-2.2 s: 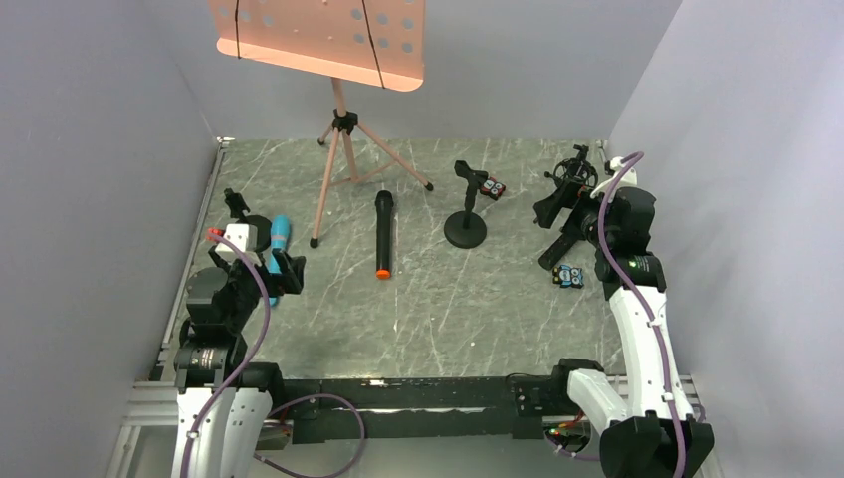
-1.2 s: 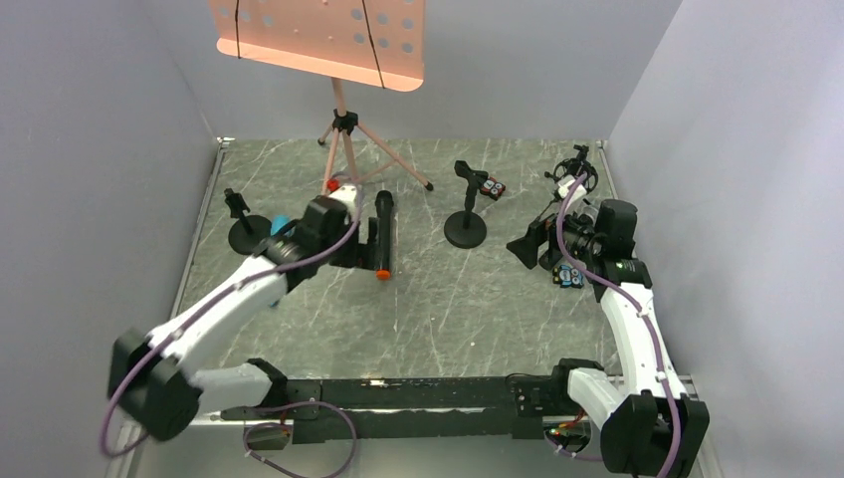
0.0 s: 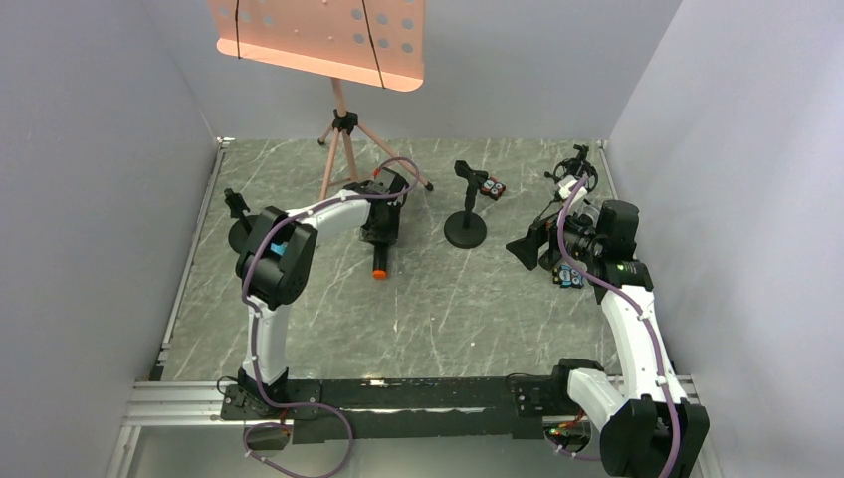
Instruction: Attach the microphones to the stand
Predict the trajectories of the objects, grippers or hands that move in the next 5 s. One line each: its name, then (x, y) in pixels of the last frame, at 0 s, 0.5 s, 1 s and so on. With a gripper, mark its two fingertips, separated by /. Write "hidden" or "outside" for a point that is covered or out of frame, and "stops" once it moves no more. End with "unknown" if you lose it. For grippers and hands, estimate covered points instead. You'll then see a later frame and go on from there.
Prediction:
black microphone with orange end: (382, 234) (383, 242) (409, 230) (431, 207) (439, 198) (445, 201) (448, 216) (450, 223) (432, 234) (382, 267) (357, 291)
robot's left gripper: (374, 242)/(389, 244) (370, 259)/(383, 260) (415, 244)/(426, 244) (437, 208)/(446, 209) (450, 209)/(458, 212) (444, 206)/(461, 212) (445, 199)/(455, 209) (455, 205)/(462, 211) (447, 213)/(452, 217) (380, 250)/(388, 259) (358, 273)/(368, 281)
robot's right gripper: (507, 244)/(534, 225) (502, 256)/(522, 233) (458, 285)/(461, 255) (437, 259)/(438, 246) (437, 253)/(433, 249) (438, 256)/(436, 252) (446, 274)/(444, 268) (447, 278)/(445, 272) (452, 282)/(448, 259) (493, 228)/(509, 192) (452, 187)/(473, 159)

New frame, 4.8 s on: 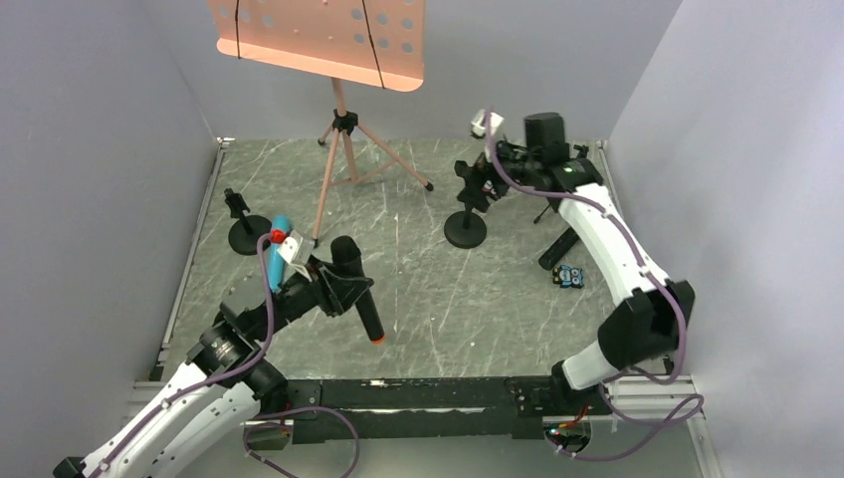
black microphone with orange end: (359, 289) (352, 296) (350, 298) (350, 298) (351, 295) (355, 290) (364, 275) (368, 277) (371, 276) (379, 269) (394, 253)
black round-base microphone stand: (466, 211) (466, 211) (467, 212) (454, 229) (436, 285) stops
robot's left gripper: (362, 270)/(372, 278) (355, 278)/(365, 285) (352, 280)/(362, 287) (353, 281)/(363, 288) (354, 278)/(364, 285) (357, 273)/(367, 281) (371, 258)/(380, 269) (374, 260)/(383, 271) (377, 260)/(386, 271) (383, 252)/(393, 263) (402, 234)/(411, 246)
robot's right gripper: (459, 196)/(479, 167) (454, 175)/(474, 152) (456, 179)/(461, 173) (452, 202)/(454, 196) (427, 271)/(425, 263) (434, 285)/(425, 252) (451, 281)/(443, 245) (447, 278)/(436, 244) (445, 284)/(434, 255) (439, 276)/(433, 260) (437, 271)/(433, 259)

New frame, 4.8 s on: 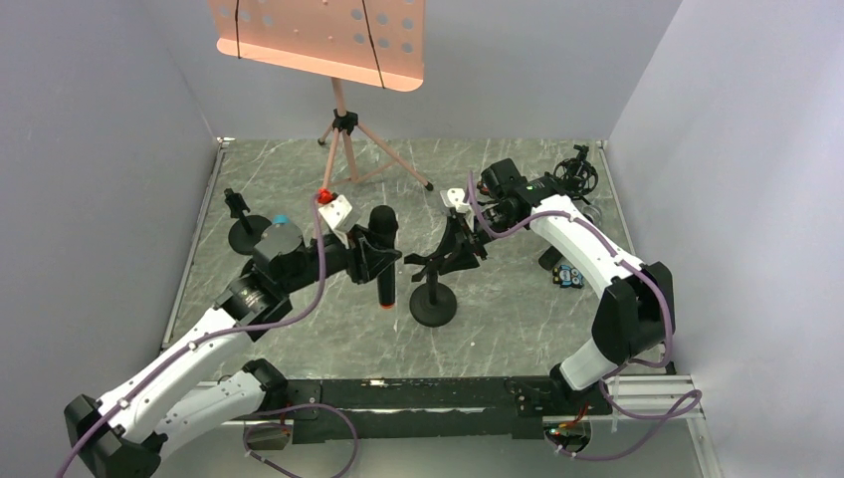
black microphone with orange end: (385, 256) (406, 251) (414, 256) stops
robot's left gripper: (391, 240)/(400, 251) (419, 237)/(427, 249) (421, 242)/(429, 255) (423, 241)/(431, 253) (414, 233)/(435, 256) (389, 228)/(417, 256) (371, 267)/(395, 301) (397, 248)/(415, 284) (412, 247)/(422, 275) stops
robot's right gripper: (438, 272)/(433, 260) (437, 271)/(433, 259) (438, 271)/(434, 259) (440, 271)/(436, 259) (442, 286)/(431, 259) (448, 288)/(437, 259) (456, 291)/(446, 260) stops

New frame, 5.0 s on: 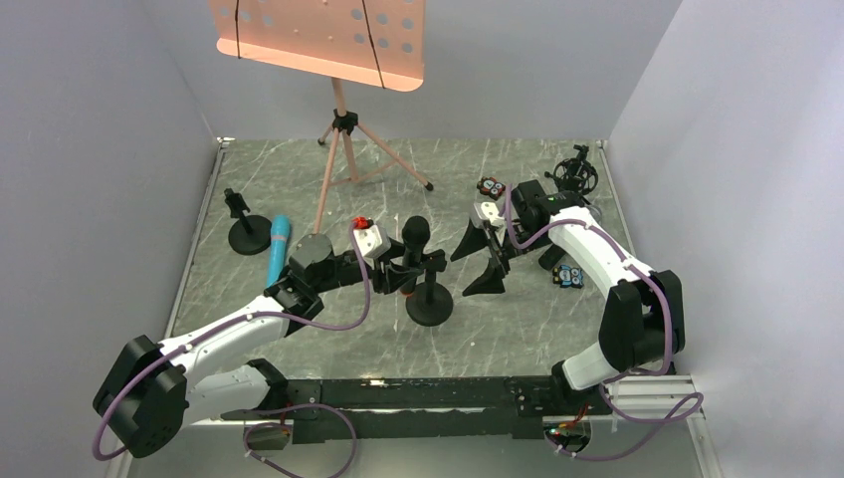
black microphone with orange end: (411, 256) (396, 243) (363, 185) (367, 167) (366, 165) (359, 171) stops
black round-base microphone stand: (430, 292) (410, 283) (374, 224) (378, 206) stops
robot's left gripper: (416, 251)/(423, 269) (390, 234)/(401, 249) (358, 180)/(374, 190) (367, 156)/(382, 164) (355, 161)/(382, 175) (326, 165)/(364, 180) (284, 226)/(325, 235) (258, 257)/(299, 251) (216, 253)/(253, 234) (211, 220)/(236, 208) (219, 205)/(232, 199)
robot's right gripper: (463, 293)/(451, 260) (463, 292)/(452, 259) (464, 291)/(453, 258) (466, 292)/(455, 259) (467, 291)/(457, 258) (470, 288)/(460, 255) (476, 284)/(468, 250) (480, 285)/(478, 251) (480, 278)/(482, 245) stops

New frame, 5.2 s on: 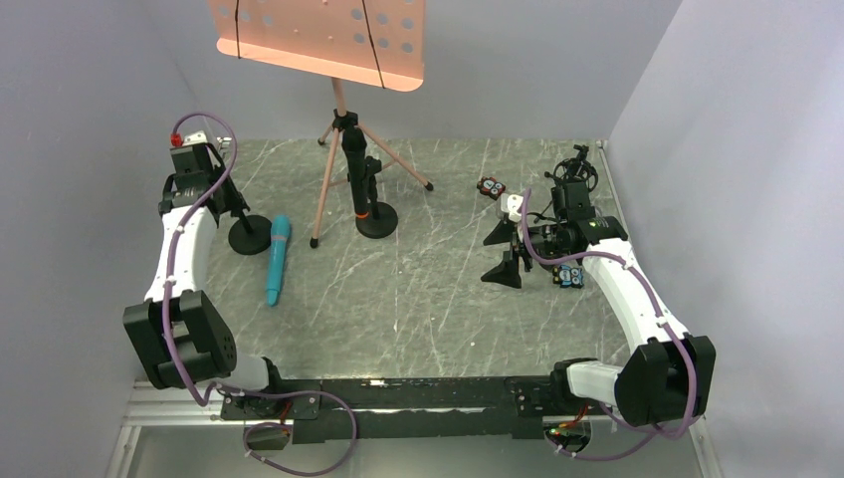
black round-base microphone stand: (247, 226) (240, 221) (229, 212) (291, 243) (382, 282) (448, 275) stops
robot's left gripper: (221, 204)/(233, 199) (226, 199)/(226, 199) (210, 187)/(210, 187) (267, 234)/(268, 234) (359, 261)/(359, 261) (444, 250)/(444, 250) (447, 223)/(471, 240) (359, 224)/(392, 244) (256, 257)/(290, 246) stops
robot's right gripper: (481, 277)/(484, 243) (481, 278)/(483, 243) (481, 278)/(483, 244) (490, 278)/(492, 244) (497, 275)/(501, 242) (503, 273)/(508, 241) (510, 269)/(517, 237) (515, 267)/(526, 237) (511, 268)/(524, 242) stops

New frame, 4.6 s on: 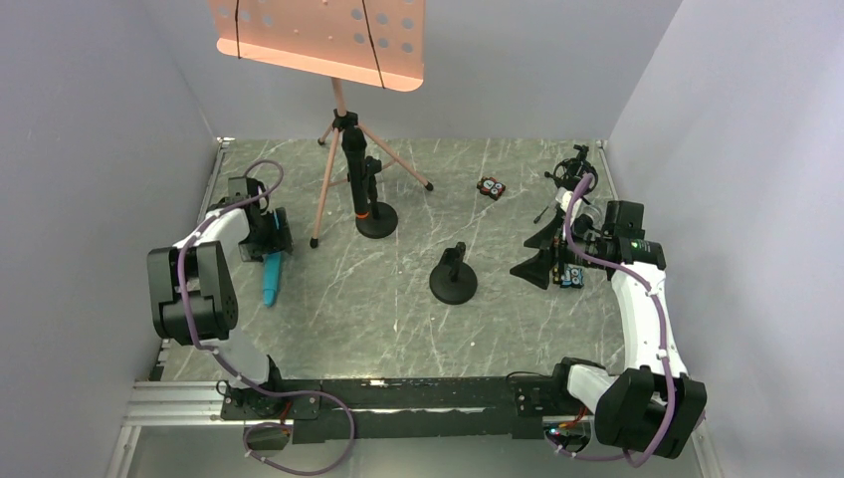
blue microphone: (274, 259) (274, 259) (273, 260) (282, 258) (316, 259) (386, 258) (453, 246) (474, 248) (483, 241) (496, 220) (507, 203)
robot's left gripper: (263, 259)/(290, 253) (261, 255)/(286, 250) (269, 257)/(282, 255) (264, 242)/(278, 240) (315, 246)/(327, 250) (395, 257)/(403, 268) (462, 239)/(471, 251) (481, 241)/(490, 254) (483, 242)/(492, 255) (408, 241)/(429, 270) (423, 275)/(431, 289)
robot's right gripper: (511, 269)/(524, 243) (510, 269)/(523, 244) (510, 269)/(523, 244) (510, 272)/(522, 245) (514, 276)/(524, 244) (486, 280)/(484, 238) (474, 245)/(472, 203) (470, 237)/(468, 208) (473, 231)/(470, 215) (497, 193)/(499, 175) (497, 186)/(501, 171)

